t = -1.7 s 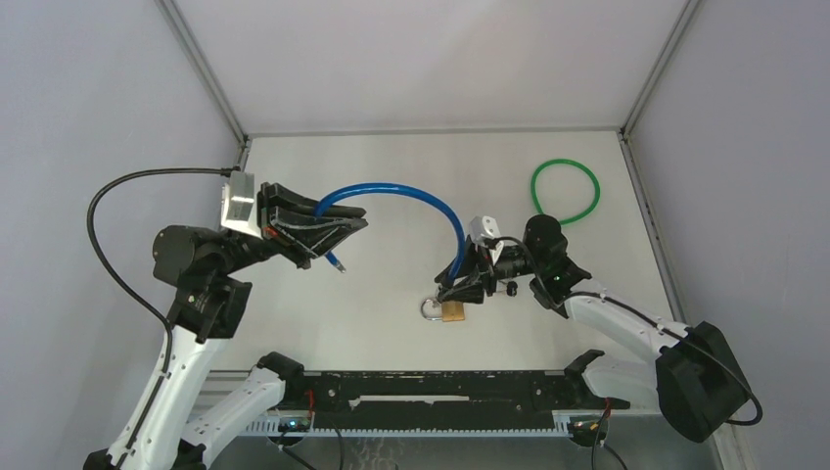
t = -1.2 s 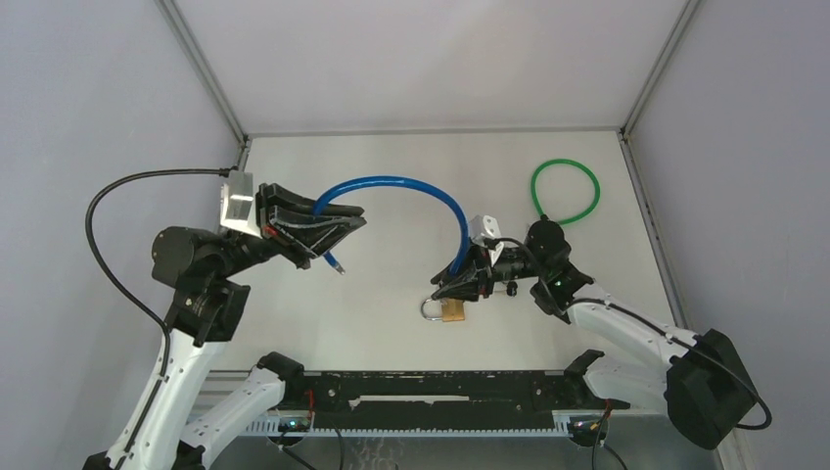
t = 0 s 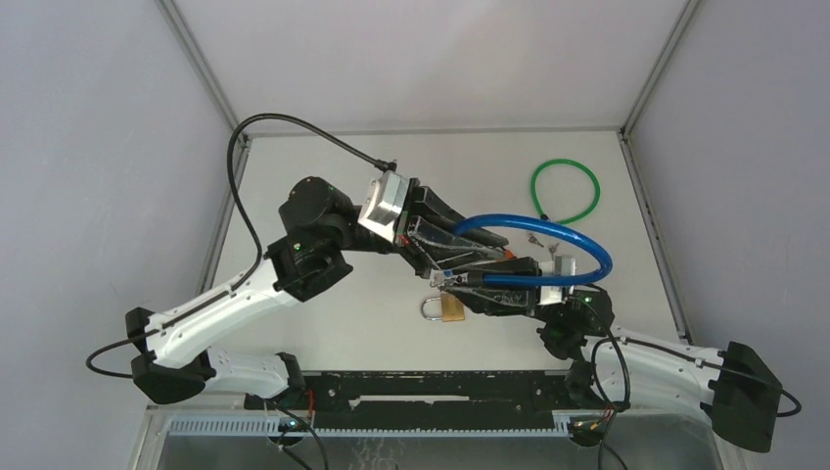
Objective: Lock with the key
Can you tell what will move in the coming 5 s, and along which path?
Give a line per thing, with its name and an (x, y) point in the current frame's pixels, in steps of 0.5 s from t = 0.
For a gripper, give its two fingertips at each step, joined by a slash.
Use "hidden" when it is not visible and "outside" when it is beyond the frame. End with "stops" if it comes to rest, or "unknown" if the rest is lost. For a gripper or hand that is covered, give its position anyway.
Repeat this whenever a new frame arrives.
blue cable lock: (525, 252) (485, 247) (444, 242) (433, 260) (426, 271) (414, 258) (410, 260) (407, 258) (406, 256) (395, 269) (417, 272)
silver keys on ring: (438, 279) hidden hidden (482, 283) (475, 296) (464, 297) (467, 322) (462, 311) (462, 310) (457, 303) (481, 298)
robot's left gripper: (506, 246)/(505, 252) (499, 239)/(498, 245) (410, 235)/(418, 266) (372, 228)/(388, 265) (376, 237)/(388, 260) (376, 226)/(378, 229) (372, 225)/(373, 228) (366, 222)/(368, 225) (366, 222)/(368, 225) (370, 232)/(376, 248) (362, 241)/(375, 273)
robot's right gripper: (444, 281)/(446, 267) (471, 260)/(475, 246) (478, 258)/(482, 247) (468, 263)/(473, 254) (465, 278)/(467, 267) (459, 288)/(463, 271) (442, 306)/(449, 267) (451, 301)/(461, 266) (451, 289)/(456, 272) (450, 270)/(451, 267) (465, 259)/(466, 253)

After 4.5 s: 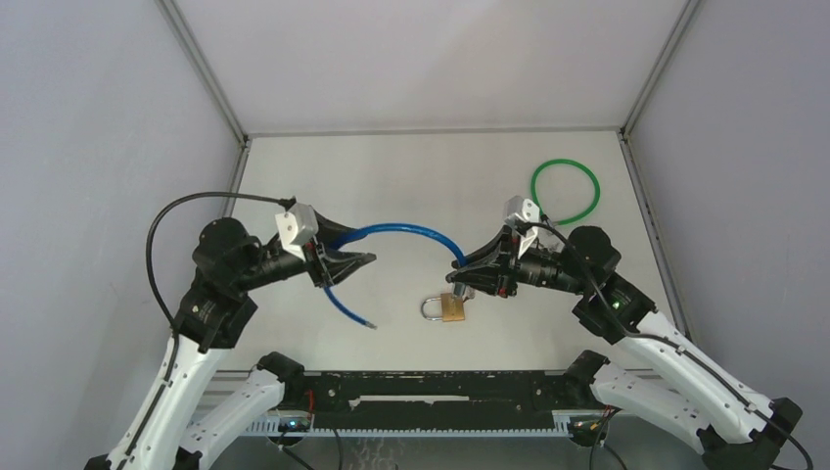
blue cable lock: (394, 270) (419, 273) (425, 283) (413, 282) (402, 281) (410, 268) (424, 249) (425, 248) (420, 210) (440, 203) (442, 203)
silver keys on ring: (456, 302) (483, 297) (494, 299) (480, 308) (466, 318) (467, 312) (472, 297) (473, 295) (454, 273) (448, 266) (447, 268)
robot's left gripper: (370, 233)/(377, 253) (360, 243)/(373, 275) (371, 252)/(380, 277) (372, 250)/(373, 253) (367, 256)/(368, 259) (358, 240)/(367, 263) (359, 255)/(366, 278) (373, 285)/(373, 285) (391, 252)/(391, 253) (414, 237)/(414, 239) (422, 239)/(422, 241)
robot's right gripper: (450, 269)/(451, 265) (465, 259)/(466, 254) (460, 264)/(461, 259) (441, 295)/(453, 260) (431, 268)/(431, 268) (448, 243)/(448, 243) (472, 233)/(472, 233) (476, 236)/(476, 236) (468, 215)/(468, 215) (489, 205)/(489, 205) (488, 206)/(488, 206)

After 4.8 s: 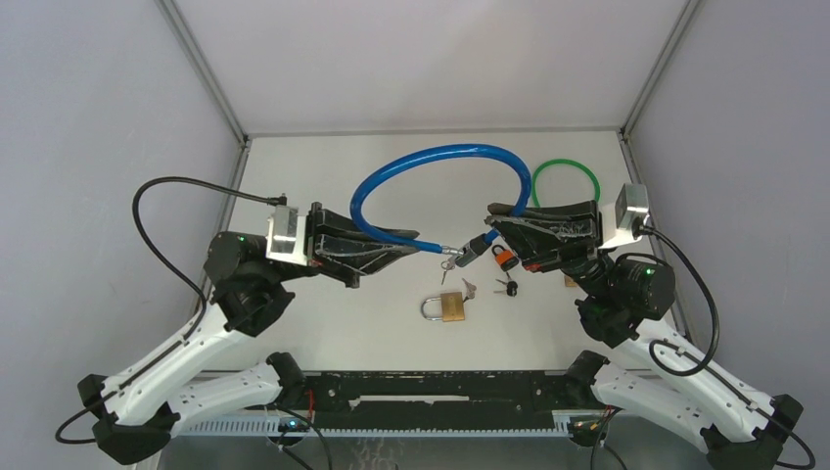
blue cable lock: (441, 204) (446, 203) (460, 191) (470, 173) (473, 163) (463, 162) (455, 162) (456, 185) (452, 190) (463, 185) (482, 174)
silver keys on ring: (446, 269) (449, 267) (452, 258) (449, 257) (445, 252) (446, 249) (445, 252) (428, 264) (426, 264) (420, 259) (416, 252)
robot's left gripper: (417, 241)/(417, 242) (428, 236)/(429, 237) (443, 229)/(443, 230) (450, 224)/(450, 225) (429, 196)/(441, 249) (460, 224)/(462, 261) (460, 234)/(461, 245) (446, 247)/(446, 257) (443, 252)/(444, 262) (443, 250)/(443, 261) (423, 206)/(428, 245)
robot's right gripper: (489, 206)/(489, 206) (488, 207)/(488, 207) (493, 197)/(493, 197) (503, 182)/(503, 182) (507, 186)/(507, 186) (479, 184)/(479, 184) (483, 187)/(483, 187) (471, 244)/(485, 194) (442, 256)/(446, 226) (444, 240)/(445, 237) (450, 229)/(451, 225)

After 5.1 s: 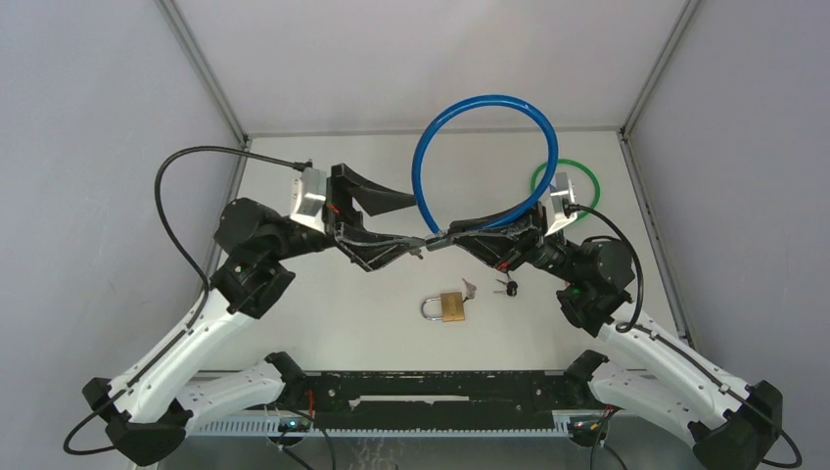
blue cable lock: (485, 171) (490, 178) (492, 173) (540, 153) (547, 163) (529, 164) (526, 179) (520, 184) (518, 180) (500, 175) (502, 183)
silver keys on ring: (416, 251) (418, 251) (422, 251) (442, 226) (445, 236) (441, 240) (440, 255) (450, 268) (454, 258) stops
robot's left gripper: (420, 200)/(424, 238) (446, 212)/(447, 214) (453, 213)/(454, 215) (442, 190)/(452, 243) (415, 212)/(426, 255) (454, 228)/(455, 240) (454, 248)/(454, 249) (464, 263)/(464, 264) (463, 249)/(458, 279) (455, 208)/(453, 251) (463, 216)/(463, 219)
robot's right gripper: (451, 229)/(451, 225) (453, 233)/(453, 229) (461, 226)/(461, 222) (487, 211)/(488, 207) (486, 217)/(487, 213) (478, 220)/(479, 216) (479, 229)/(480, 224) (486, 239)/(487, 234) (487, 234)/(488, 229) (478, 232)/(479, 227) (480, 235)/(480, 230)

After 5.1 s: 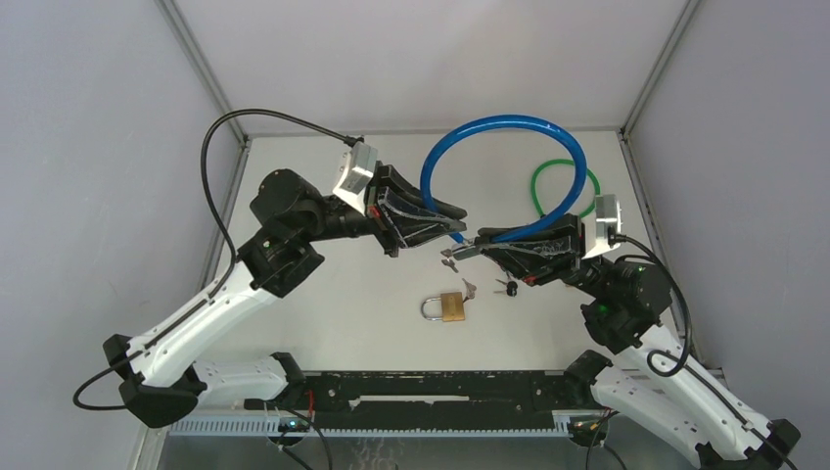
blue cable lock: (503, 184) (512, 188) (514, 191) (509, 192) (513, 178) (506, 177) (498, 176) (494, 151) (474, 164) (438, 213) (431, 229)
silver keys on ring: (449, 258) (450, 258) (450, 258) (451, 261) (451, 256) (450, 257) (444, 264) (404, 272) (377, 278) (362, 281) (368, 301)
robot's left gripper: (464, 216)/(464, 219) (469, 218)/(468, 222) (469, 219)/(469, 223) (464, 210)/(461, 252) (444, 225)/(445, 269) (459, 245)/(458, 259) (455, 255)/(455, 255) (427, 273)/(427, 273) (367, 275)/(367, 275) (360, 271)/(360, 271) (348, 298)/(370, 281)
robot's right gripper: (480, 235)/(480, 230) (484, 236)/(485, 231) (483, 236)/(484, 231) (481, 234)/(482, 230) (484, 232)/(485, 227) (481, 234)/(482, 229) (488, 232)/(489, 227) (516, 215)/(518, 211) (435, 221)/(437, 221) (435, 245)/(438, 247) (449, 228)/(475, 238)

